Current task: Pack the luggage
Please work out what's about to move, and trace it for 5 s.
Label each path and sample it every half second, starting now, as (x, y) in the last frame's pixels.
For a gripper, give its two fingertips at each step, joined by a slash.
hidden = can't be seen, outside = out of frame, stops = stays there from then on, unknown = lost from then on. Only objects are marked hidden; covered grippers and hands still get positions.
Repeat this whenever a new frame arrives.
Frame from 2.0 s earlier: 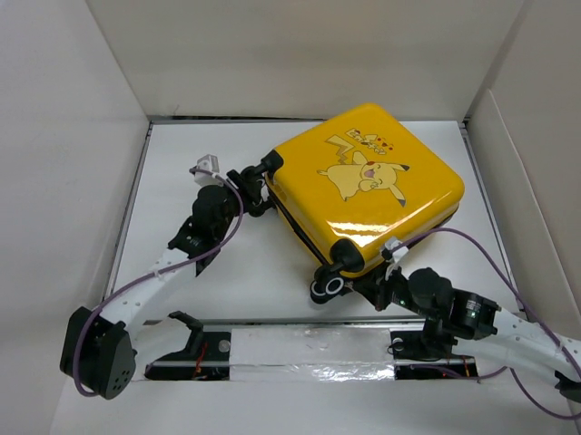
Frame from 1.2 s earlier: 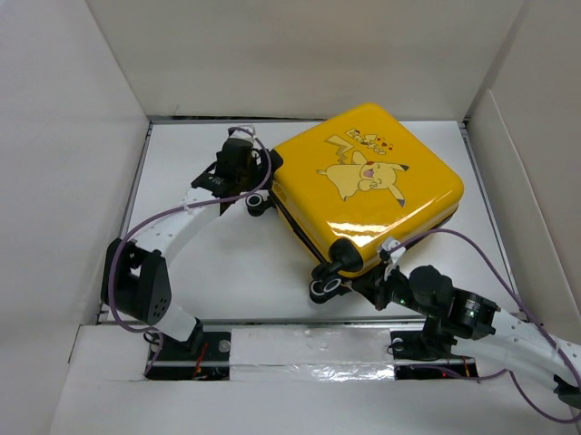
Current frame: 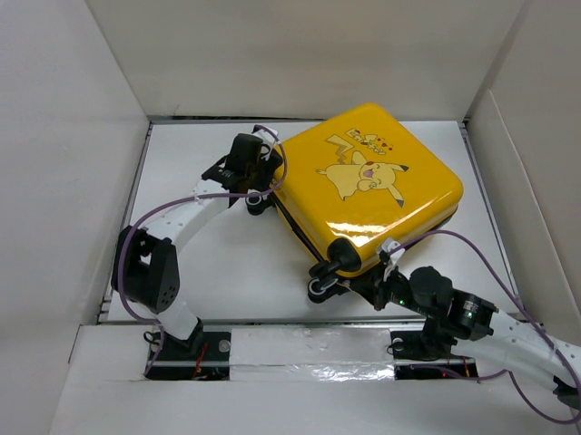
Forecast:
yellow Pikachu suitcase: (360, 192) (362, 193) (350, 163) stops
robot's left gripper: (243, 171)/(261, 179) (247, 181)/(267, 184) (293, 239)/(293, 239) (261, 206)/(279, 203) (237, 168)/(266, 166) (236, 174)/(263, 182) (247, 170)/(264, 176) (258, 166)/(273, 170) (255, 161)/(255, 161) (237, 177)/(264, 181) (248, 183)/(273, 188)
robot's right gripper: (348, 284)/(348, 284) (353, 270)/(353, 270) (385, 219)/(385, 219) (394, 207)/(402, 204) (381, 239)/(381, 238) (375, 246)/(379, 244) (375, 247)/(379, 245) (383, 247)/(383, 247) (387, 245)/(394, 244) (376, 243)/(387, 242) (375, 244)/(377, 244)

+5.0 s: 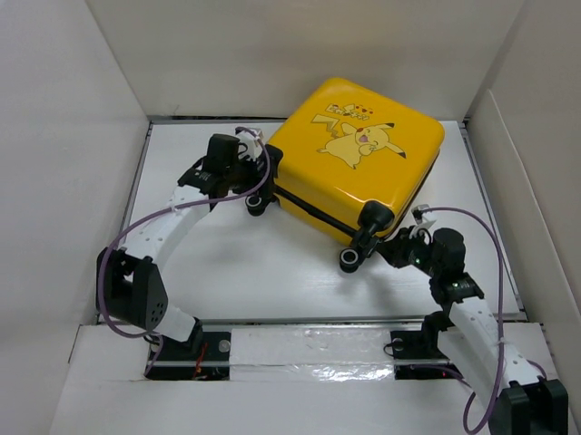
yellow Pikachu suitcase: (353, 165) (353, 165) (354, 165) (352, 164) (361, 166) (379, 167) (364, 168) (359, 191) (363, 186) (375, 170) (375, 170)
robot's left gripper: (249, 183)/(273, 188) (254, 183)/(267, 185) (257, 183)/(270, 185) (256, 173)/(268, 174) (270, 190)/(282, 191) (315, 221)/(326, 221) (299, 217)/(310, 215) (321, 211)/(321, 211) (272, 225)/(289, 231) (286, 235)/(308, 241) (312, 234)/(332, 242)
robot's right gripper: (375, 244)/(377, 244) (366, 248)/(368, 247) (350, 250)/(350, 250) (334, 240)/(334, 240) (307, 216)/(307, 216) (345, 234)/(345, 234) (317, 228)/(317, 228) (331, 254)/(331, 254) (345, 236)/(345, 236) (367, 225)/(367, 225) (363, 233)/(363, 233)

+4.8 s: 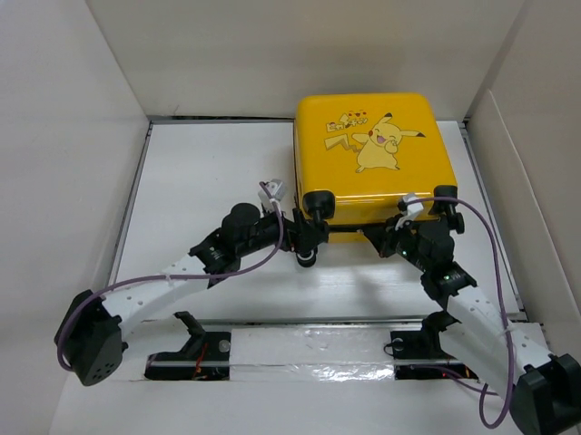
robot's left gripper: (303, 228)/(324, 236) (320, 234)/(339, 240) (329, 233)/(340, 236) (328, 234)/(339, 237) (325, 233)/(337, 236) (324, 230)/(325, 231) (326, 223)/(343, 230) (334, 225)/(352, 232) (335, 221)/(346, 223) (309, 203)/(309, 203) (328, 227)/(329, 227)
robot's right gripper: (364, 231)/(364, 231) (361, 234)/(361, 234) (355, 244)/(367, 238) (352, 236)/(364, 232) (360, 230)/(360, 230) (379, 233)/(379, 233) (373, 236)/(380, 235) (368, 233)/(379, 231) (373, 231)/(375, 231) (389, 234)/(391, 234) (390, 232)/(390, 232)

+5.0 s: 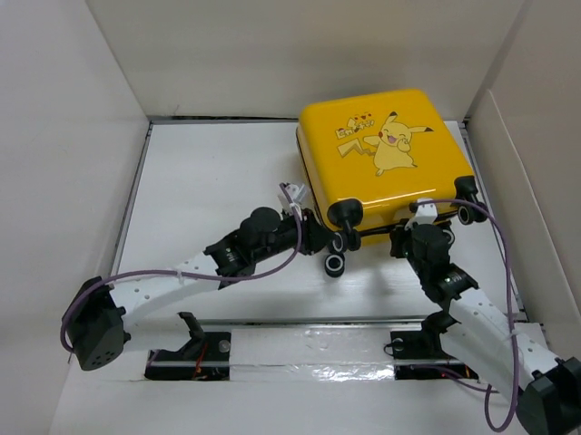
robot's left gripper: (329, 230)/(332, 232) (334, 230)/(352, 239) (348, 237)/(351, 238) (336, 232)/(340, 233) (339, 230)/(342, 231) (340, 230)/(343, 231) (340, 231)/(343, 232) (339, 231)/(342, 232) (338, 231)/(340, 231) (336, 229)/(339, 230) (317, 225)/(317, 225)
robot's right gripper: (389, 232)/(389, 232) (381, 234)/(381, 234) (357, 237)/(357, 237) (334, 243)/(334, 243) (311, 271)/(323, 255) (351, 253)/(375, 238) (345, 221)/(366, 213) (337, 227)/(356, 217) (339, 229)/(356, 222) (339, 225)/(353, 219) (319, 222)/(334, 213)

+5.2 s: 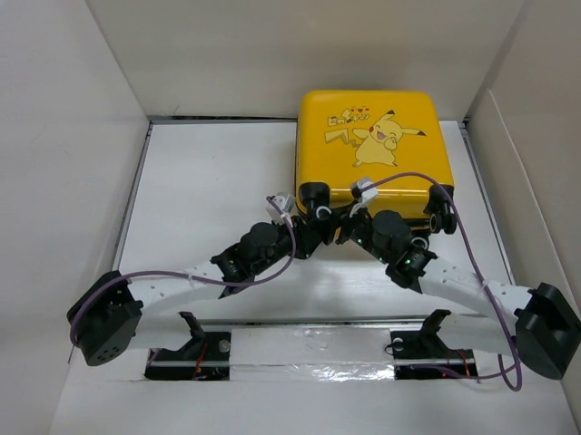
robot's left gripper: (318, 233)/(319, 234) (317, 233)/(322, 234) (309, 228)/(319, 229) (312, 221)/(319, 222) (308, 215)/(308, 215) (305, 222)/(308, 223) (314, 223)/(320, 225) (319, 224)/(319, 224) (314, 227)/(314, 227) (272, 214)/(272, 214) (278, 219)/(278, 219)
robot's right gripper: (309, 220)/(324, 211) (308, 218)/(323, 209) (310, 217)/(325, 207) (310, 215)/(326, 205) (310, 215)/(326, 205) (312, 221)/(327, 211) (312, 221)/(327, 211) (312, 221)/(327, 210) (318, 227)/(333, 216) (337, 244)/(351, 232) (340, 249)/(354, 236)

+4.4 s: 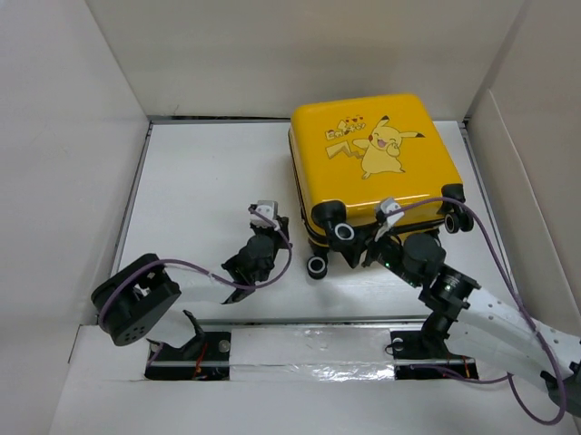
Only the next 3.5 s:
yellow Pikachu suitcase: (374, 174) (374, 175) (374, 177) (374, 178) (374, 178) (373, 177) (357, 180) (343, 184)
robot's left gripper: (284, 216)/(284, 216) (272, 216)/(272, 216) (297, 237)/(297, 237) (301, 231)/(307, 235) (300, 223)/(300, 223) (295, 212)/(295, 212) (243, 196)/(265, 192) (215, 209)/(238, 199)
robot's right gripper: (333, 241)/(347, 229) (341, 249)/(355, 236) (337, 249)/(351, 236) (336, 249)/(350, 236) (336, 248)/(350, 236) (336, 249)/(349, 236) (304, 246)/(316, 232) (287, 231)/(311, 201)

